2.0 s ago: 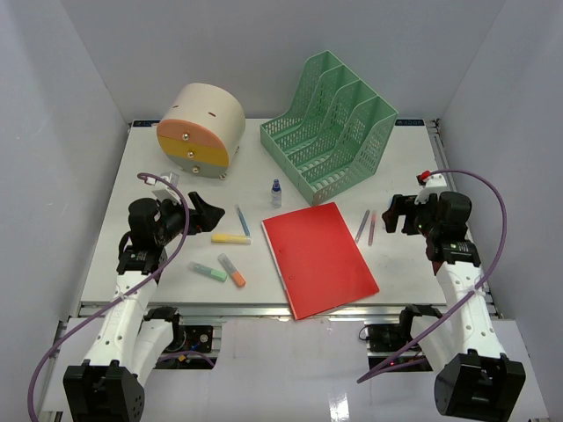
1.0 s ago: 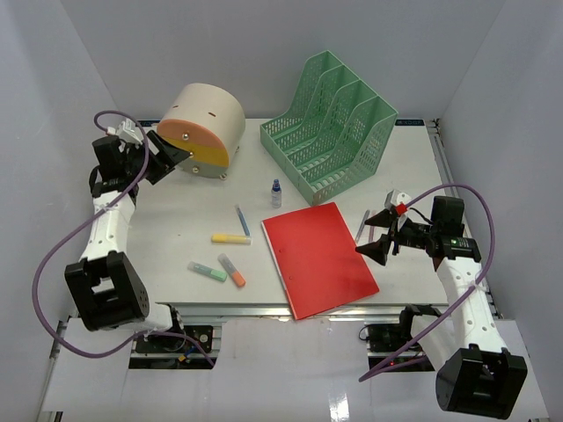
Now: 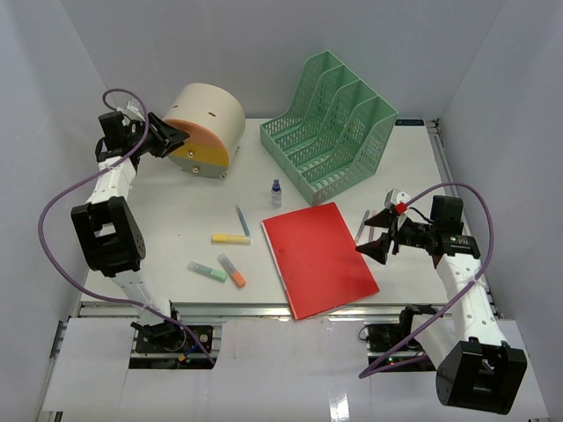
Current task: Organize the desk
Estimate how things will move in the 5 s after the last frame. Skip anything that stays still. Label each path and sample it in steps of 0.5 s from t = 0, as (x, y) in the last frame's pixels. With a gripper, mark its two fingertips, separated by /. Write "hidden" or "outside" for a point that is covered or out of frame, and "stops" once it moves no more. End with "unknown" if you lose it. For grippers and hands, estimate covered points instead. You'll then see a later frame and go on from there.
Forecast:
orange drawer: (196, 125) (196, 125) (193, 142) (190, 150) stops
orange highlighter: (231, 270) (231, 270) (231, 270) (231, 270) (231, 270) (231, 270) (231, 270) (232, 270) (234, 269) (238, 261) (238, 231)
robot's left gripper: (183, 142)/(188, 134) (186, 138)/(189, 134) (183, 160)/(186, 156) (178, 170)/(188, 160) (178, 178)/(192, 166) (193, 206)/(208, 197) (214, 263)/(229, 247) (216, 266)/(230, 254) (222, 266)/(236, 256) (232, 260)/(238, 256) (235, 207)/(240, 202)

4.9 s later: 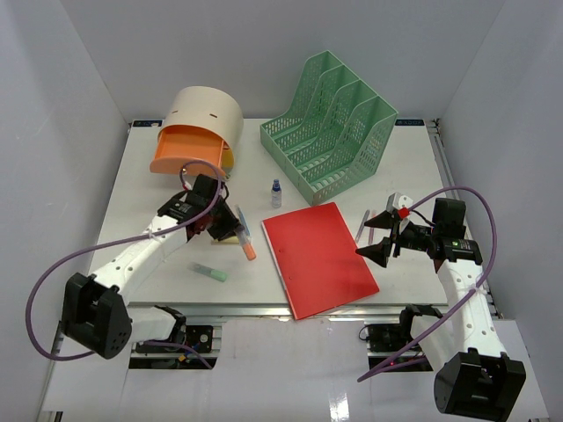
orange highlighter: (245, 243) (199, 157) (187, 143) (190, 155) stops
blue highlighter: (391, 209) (391, 209) (391, 209) (391, 209) (391, 209) (391, 209) (391, 209) (392, 209) (395, 208) (385, 212) (342, 228)
robot's left gripper: (236, 232)/(241, 227) (176, 128)/(179, 120) (175, 136)/(177, 128) (172, 142)/(177, 123) (163, 154)/(175, 136) (194, 255)/(206, 234) (199, 265)/(210, 245) (196, 268)/(209, 248) (195, 269)/(208, 249) (211, 263)/(222, 248) (223, 244)/(229, 236)
robot's right gripper: (355, 249)/(364, 224) (355, 249)/(364, 224) (355, 249)/(364, 224) (355, 249)/(363, 224) (355, 249)/(364, 224) (360, 243)/(372, 224) (384, 228)/(410, 222) (388, 206)/(410, 207) (390, 211)/(398, 212) (381, 212)/(388, 211) (336, 231)/(337, 224)

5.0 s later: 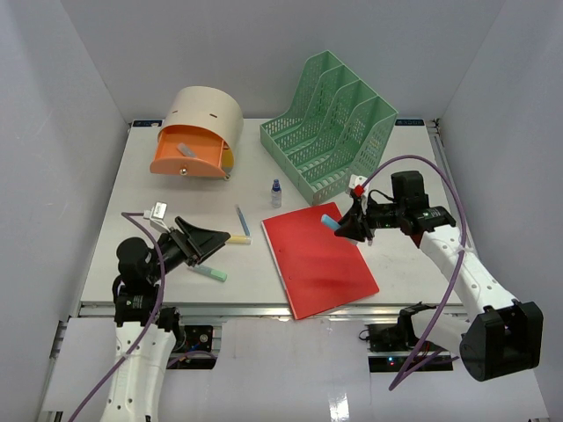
blue highlighter: (339, 229) (338, 229) (340, 218) (285, 154) (206, 153) (193, 136) (194, 145) (199, 151) stops
robot's left gripper: (224, 241)/(229, 233) (276, 240)/(287, 232) (301, 211)/(317, 202) (230, 214)/(241, 205) (188, 267)/(205, 249) (182, 280)/(192, 259) (191, 284)/(206, 262) (201, 292)/(215, 272) (203, 288)/(217, 266) (210, 273)/(223, 256) (201, 283)/(212, 268)
robot's right gripper: (334, 232)/(336, 225) (332, 231)/(334, 225) (335, 219)/(338, 213) (282, 158)/(284, 151) (198, 156)/(199, 147) (191, 137)/(194, 129) (185, 148)/(197, 121) (264, 161)/(271, 127) (326, 254)/(329, 227) (343, 244)/(348, 218) (346, 241)/(353, 216)

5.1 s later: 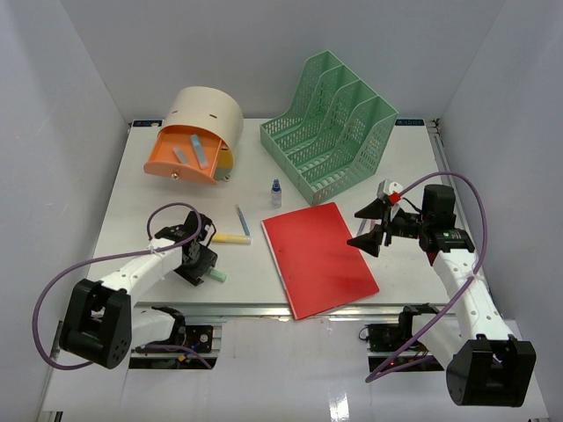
green highlighter: (208, 272) (207, 260) (204, 193) (197, 139) (195, 157) (194, 163) stops
robot's left gripper: (200, 280)/(211, 266) (200, 271)/(205, 265) (195, 182)/(198, 174) (183, 140)/(186, 132) (173, 148)/(182, 129) (194, 178)/(205, 162) (210, 252)/(218, 234) (214, 264)/(223, 241) (215, 248)/(223, 227) (218, 243)/(223, 230) (215, 242)/(219, 235)
robot's right gripper: (346, 240)/(354, 215) (347, 240)/(355, 215) (347, 239)/(355, 214) (350, 237)/(359, 213) (351, 237)/(360, 213) (352, 236)/(362, 212) (354, 234)/(364, 211) stops

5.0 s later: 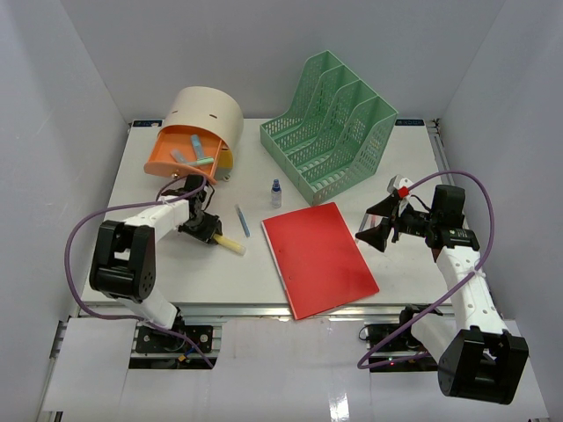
orange drawer: (185, 156) (185, 156) (185, 156) (185, 156) (185, 156) (185, 156) (185, 156) (186, 152) (192, 140) (197, 131) (200, 125)
blue highlighter: (199, 151) (199, 151) (199, 151) (199, 151) (199, 151) (199, 151) (199, 151) (200, 148) (204, 136) hidden hidden
green highlighter: (194, 163) (194, 163) (194, 163) (194, 164) (193, 164) (193, 164) (193, 164) (194, 161) (200, 147) hidden hidden
yellow highlighter: (228, 244) (218, 199) (187, 144) (189, 147) (184, 156) (184, 156) (184, 156) (185, 152) (190, 140) hidden hidden
robot's left gripper: (216, 242)/(219, 235) (208, 186)/(211, 179) (172, 141)/(174, 133) (169, 145)/(174, 124) (158, 138)/(165, 120) (186, 204)/(188, 199) (189, 198)/(189, 196) (174, 176)/(175, 175) (172, 164)/(177, 155) (178, 159)/(184, 146) (180, 152)/(187, 134)

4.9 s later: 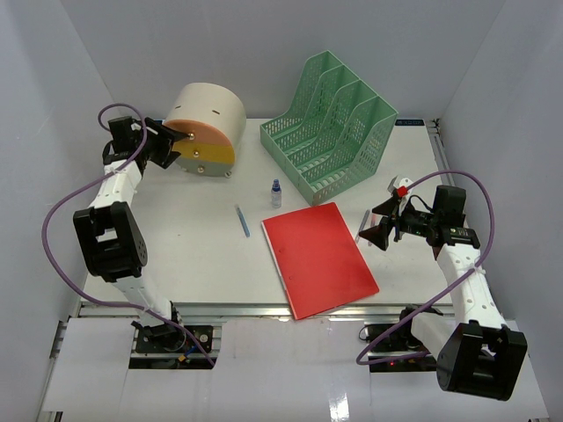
yellow drawer: (201, 143) (202, 143) (202, 142) (202, 142) (202, 142) (202, 146) (200, 163) stops
robot's left gripper: (180, 152)/(186, 135) (179, 158)/(185, 142) (189, 167)/(193, 155) (193, 162)/(195, 151) (197, 158)/(199, 149) (198, 156)/(199, 151) (199, 185)/(202, 175) (182, 185)/(194, 170) (172, 203)/(193, 197) (178, 212)/(199, 208) (179, 212)/(200, 208)
robot's right gripper: (359, 232)/(372, 210) (359, 232)/(372, 210) (359, 232)/(372, 210) (359, 232)/(372, 211) (359, 232)/(372, 211) (359, 232)/(372, 211) (359, 232)/(372, 211) (369, 226)/(383, 217) (371, 227)/(380, 225) (371, 226)/(381, 226) (382, 224)/(384, 224)

